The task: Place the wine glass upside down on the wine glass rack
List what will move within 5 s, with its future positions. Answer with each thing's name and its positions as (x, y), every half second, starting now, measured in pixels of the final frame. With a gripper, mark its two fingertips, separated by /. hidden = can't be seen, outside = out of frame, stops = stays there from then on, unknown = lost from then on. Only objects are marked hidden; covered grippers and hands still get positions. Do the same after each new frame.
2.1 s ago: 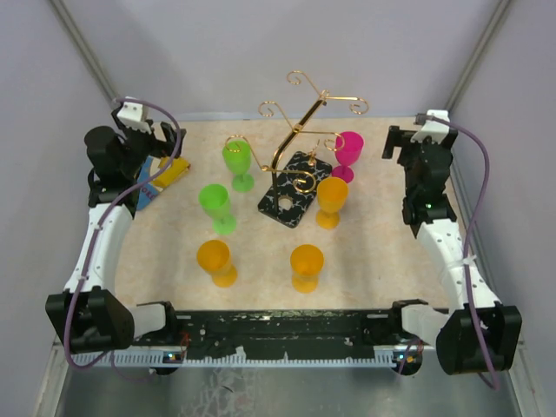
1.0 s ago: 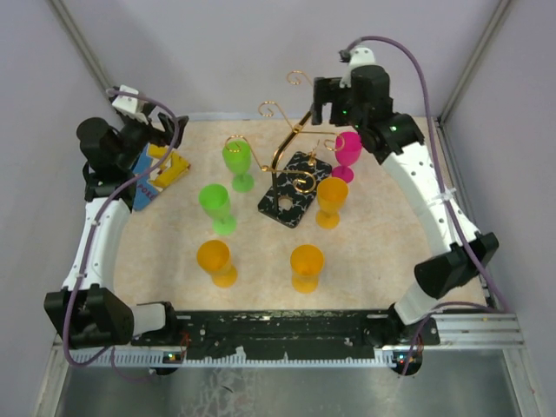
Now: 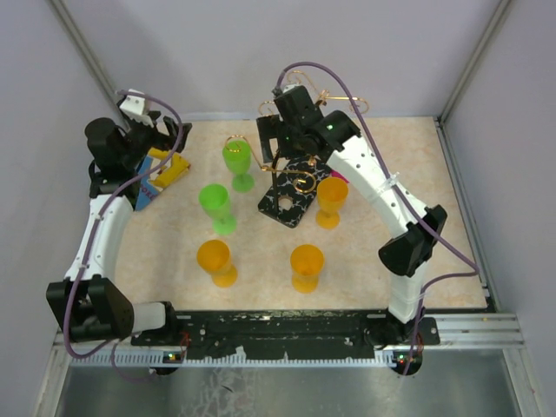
green wine glass: (239, 162) (239, 162) (239, 162) (239, 162) (237, 162) (223, 145) (218, 105) (230, 76) (229, 67) (233, 68) (243, 72)
robot's left gripper: (162, 113)/(191, 124) (167, 114)/(194, 125) (186, 120)/(209, 130) (214, 132)/(233, 143) (223, 145)/(228, 147) (222, 137)/(222, 137) (194, 85)/(194, 85) (206, 63)/(206, 63) (203, 64)/(203, 64) (205, 65)/(205, 65) (215, 68)/(215, 68)
robot's right gripper: (266, 156)/(299, 149) (278, 146)/(313, 138) (312, 108)/(351, 102) (317, 104)/(356, 95) (317, 104)/(355, 94) (313, 101)/(351, 91) (281, 93)/(315, 86) (260, 74)/(277, 76) (256, 72)/(261, 88) (259, 53)/(258, 69) (257, 59)/(256, 74)

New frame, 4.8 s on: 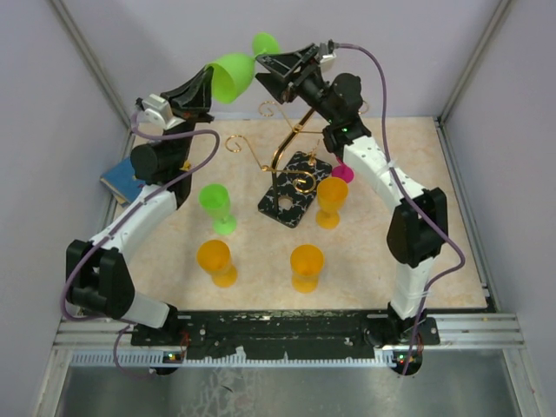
green wine glass: (238, 70) (249, 74) (255, 68) (262, 62) (270, 69) (278, 75) (296, 82) (349, 98) (377, 133) (377, 158) (372, 162)
robot's left gripper: (211, 67)/(211, 67) (223, 70)/(223, 70) (230, 69)/(230, 69) (238, 68)/(238, 68) (243, 70)/(243, 70) (245, 80)/(277, 99) (231, 89)/(265, 109) (206, 55)/(246, 70) (212, 55)/(249, 68) (205, 54)/(241, 66) (206, 60)/(242, 71)
robot's right gripper: (257, 58)/(257, 74) (257, 54)/(255, 66) (260, 48)/(259, 53) (263, 38)/(262, 44) (265, 34)/(265, 37) (257, 52)/(258, 54) (289, 51)/(291, 52) (358, 47)/(361, 47) (387, 102)/(390, 102) (380, 131)/(383, 130) (375, 142)/(378, 141)

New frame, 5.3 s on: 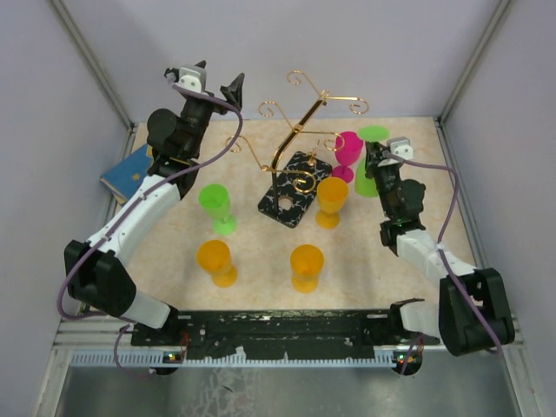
green wine glass: (369, 165) (366, 163) (371, 157) (373, 156) (370, 162) (358, 187) (347, 209) (336, 216) (325, 217) (315, 216) (307, 214)
robot's left gripper: (205, 62)/(241, 73) (203, 63)/(239, 73) (201, 64)/(236, 74) (201, 65)/(237, 74) (202, 66)/(237, 76) (201, 66)/(236, 75) (196, 69)/(232, 77) stops
robot's right gripper: (370, 139)/(373, 138) (365, 139)/(369, 138) (369, 139)/(373, 139) (386, 120)/(390, 120) (365, 134)/(369, 133) (345, 158)/(347, 156) (328, 186)/(331, 184) (316, 194)/(319, 192) (309, 195)/(311, 193) (304, 196)/(306, 194) (299, 195)/(301, 193)

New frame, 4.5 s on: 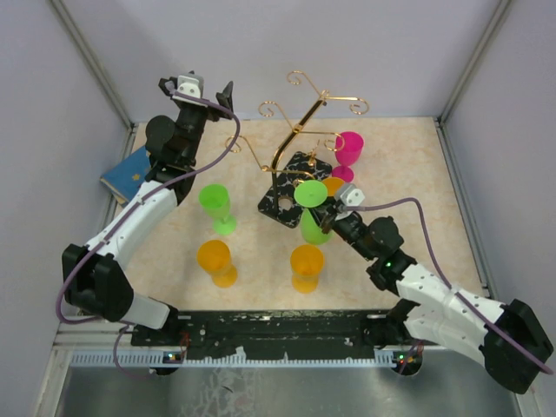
green wine glass: (314, 216) (307, 213) (300, 210) (298, 205) (301, 198) (305, 195) (309, 194) (311, 194) (313, 196) (306, 199) (294, 199)
gold rack with black marble base: (292, 163) (292, 163) (292, 163) (293, 163) (298, 162) (301, 162) stops
robot's right gripper: (303, 197)/(306, 194) (298, 195)/(301, 193) (293, 192)/(295, 190) (291, 186)/(294, 184) (297, 177)/(300, 176) (306, 174)/(309, 173) (311, 172)/(314, 171) (310, 175)/(312, 174) (312, 177)/(315, 176) (305, 179)/(308, 178) (286, 185)/(289, 183)

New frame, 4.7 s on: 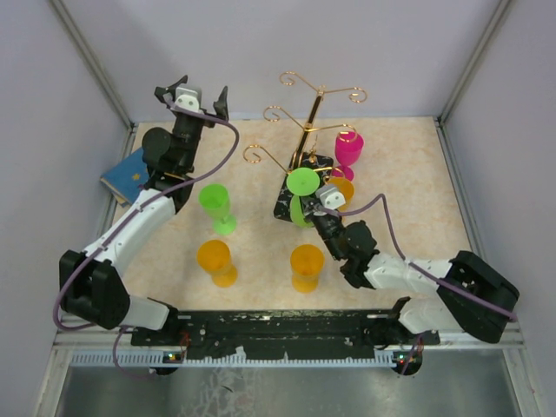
green wine glass: (303, 201) (287, 198) (272, 195) (272, 195) (274, 196) (270, 190) (262, 180) (263, 177) (264, 176) (263, 172) (256, 172)
robot's left gripper: (187, 76)/(224, 86) (183, 81)/(220, 90) (175, 85)/(214, 93) (176, 90)/(214, 98) (175, 90)/(214, 98) (175, 90)/(213, 98) (171, 91)/(210, 99) (169, 91)/(208, 99) (169, 91)/(208, 99) (171, 93)/(209, 101) (171, 95)/(210, 103)
robot's right gripper: (297, 181)/(300, 180) (275, 184)/(278, 182) (260, 178)/(262, 176) (258, 173)/(260, 171) (263, 177)/(265, 175) (260, 171)/(263, 169) (252, 161)/(255, 160) (257, 158)/(260, 156) (259, 154)/(262, 153) (258, 151)/(261, 150) (250, 153)/(256, 150)

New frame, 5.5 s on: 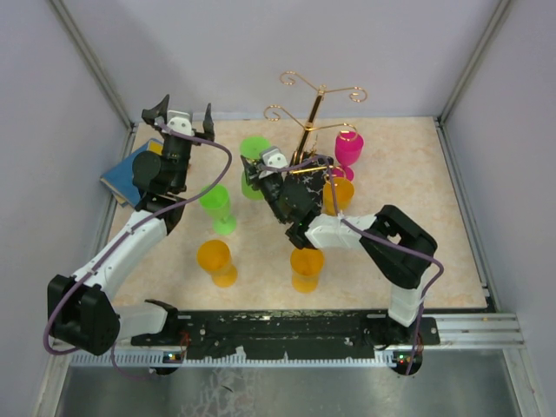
pink wine glass: (347, 155) (347, 155) (347, 155) (347, 155) (347, 155) (347, 155) (347, 155) (347, 155) (347, 155) (347, 155) (385, 126)
robot's left gripper: (170, 95)/(208, 103) (169, 95)/(208, 103) (169, 95)/(208, 103) (169, 95)/(208, 103) (170, 95)/(208, 103) (171, 96)/(209, 103) (175, 85)/(213, 93) (192, 56)/(229, 70) (202, 65)/(236, 79) (206, 62)/(240, 77) (226, 63)/(256, 79)
robot's right gripper: (243, 154)/(253, 149) (239, 156)/(251, 149) (237, 169)/(249, 160) (243, 172)/(254, 163) (256, 170)/(269, 160) (278, 178)/(294, 168) (316, 114)/(340, 114) (368, 95)/(391, 102) (362, 130)/(378, 135) (357, 147)/(364, 149) (394, 122)/(394, 122)

